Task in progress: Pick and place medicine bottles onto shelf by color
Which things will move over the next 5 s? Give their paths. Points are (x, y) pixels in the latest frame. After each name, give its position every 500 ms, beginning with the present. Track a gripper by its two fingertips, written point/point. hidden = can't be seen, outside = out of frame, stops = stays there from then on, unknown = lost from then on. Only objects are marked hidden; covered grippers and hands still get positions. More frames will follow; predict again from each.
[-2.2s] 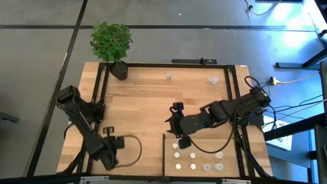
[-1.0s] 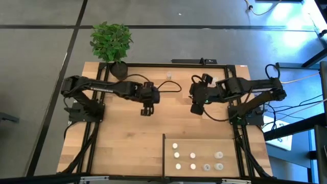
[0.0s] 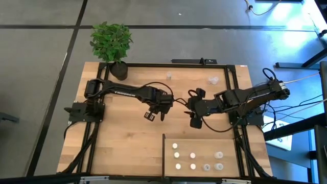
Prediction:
robot's left gripper: (159, 106)/(158, 109) (162, 110)/(161, 112) (162, 110)/(161, 112) (163, 111)/(162, 114) (163, 111)/(162, 114) (163, 111)/(161, 116) (164, 110)/(161, 118) (165, 107)/(162, 115) (161, 100)/(160, 108) (150, 84)/(151, 93) (136, 88)/(138, 97)

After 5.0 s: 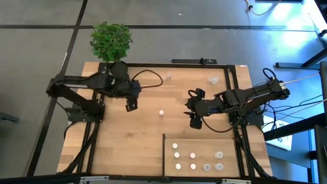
robot's left gripper: (136, 88)/(138, 97) (136, 98)/(138, 107) (135, 101)/(137, 110) stops
robot's right gripper: (184, 113)/(185, 106) (181, 115)/(182, 107) (169, 115)/(169, 108) (167, 112)/(165, 106) (165, 113)/(162, 107) (163, 112)/(161, 105) (163, 116)/(160, 109) (162, 118)/(159, 110) (162, 119)/(158, 111) (161, 117)/(159, 113) (160, 116)/(159, 112)

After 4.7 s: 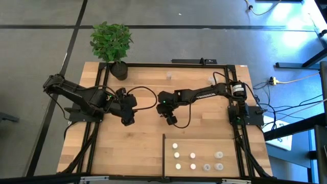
robot's left gripper: (135, 102)/(137, 111) (135, 102)/(137, 111) (135, 101)/(137, 110) (144, 110)/(143, 119) (146, 112)/(144, 122) (146, 120)/(142, 129) stops
robot's right gripper: (161, 116)/(159, 113) (162, 112)/(161, 108) (176, 110)/(175, 105) (184, 125)/(185, 121) (187, 139)/(189, 135) (187, 142)/(189, 138) (188, 145)/(190, 141) (188, 145)/(190, 141) (186, 143)/(188, 139) (186, 145)/(188, 141) (188, 148)/(189, 143)

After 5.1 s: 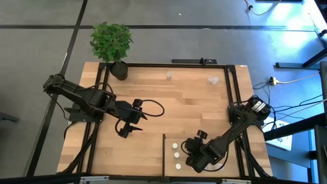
robot's left gripper: (147, 120)/(143, 130) (147, 120)/(143, 130) (147, 120)/(143, 130) (147, 120)/(143, 130) (148, 115)/(145, 125) (150, 100)/(150, 110) (150, 92)/(151, 101) (152, 92)/(153, 100) (156, 87)/(157, 95) (159, 83)/(160, 92) (158, 81)/(159, 89)
robot's right gripper: (188, 148)/(190, 143) (187, 148)/(190, 141) (187, 148)/(190, 141) (187, 148)/(191, 140) (191, 128)/(195, 120) (194, 110)/(199, 104) (201, 96)/(206, 90) (206, 86)/(212, 80) (207, 79)/(213, 74) (199, 83)/(203, 77) (185, 86)/(186, 79)

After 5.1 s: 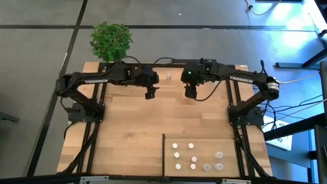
robot's left gripper: (158, 80)/(159, 88) (162, 75)/(163, 83) (160, 78)/(161, 85) (163, 77)/(165, 83) (165, 74)/(166, 80) (165, 74)/(166, 80) (167, 73)/(167, 80) (168, 75)/(167, 82) (169, 73)/(168, 80) (169, 74)/(169, 81) (170, 77)/(169, 84)

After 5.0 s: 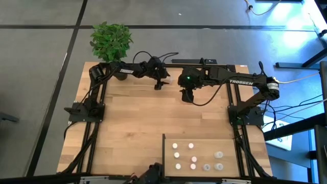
robot's left gripper: (170, 77)/(169, 84) (170, 78)/(169, 85) (167, 75)/(166, 82) (170, 79)/(169, 86) (168, 76)/(169, 83) (169, 77)/(169, 84) (171, 76)/(170, 83) (171, 76)/(170, 83) (170, 74)/(170, 81) (159, 76)/(158, 83) (148, 79)/(148, 88)

